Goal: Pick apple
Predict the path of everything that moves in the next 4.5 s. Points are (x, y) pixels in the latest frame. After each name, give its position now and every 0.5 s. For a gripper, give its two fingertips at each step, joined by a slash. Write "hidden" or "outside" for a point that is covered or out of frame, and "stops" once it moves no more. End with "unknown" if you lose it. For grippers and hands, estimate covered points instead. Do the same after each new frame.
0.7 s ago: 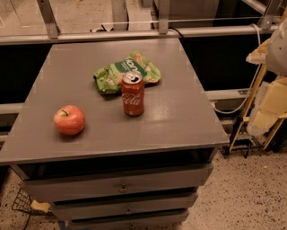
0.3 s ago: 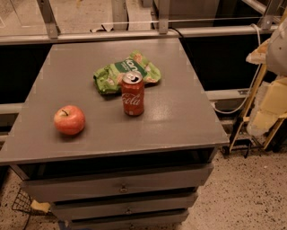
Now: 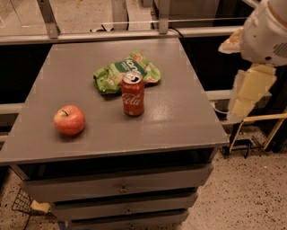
robot gripper: (233, 120)/(221, 49) (191, 111)/(170, 46) (163, 114)/(136, 51) (144, 121)/(113, 59) (128, 123)/(97, 64) (101, 132)/(77, 77) (83, 140)/(66, 88) (76, 138)/(63, 98) (69, 136)/(60, 108) (72, 132)/(62, 108)

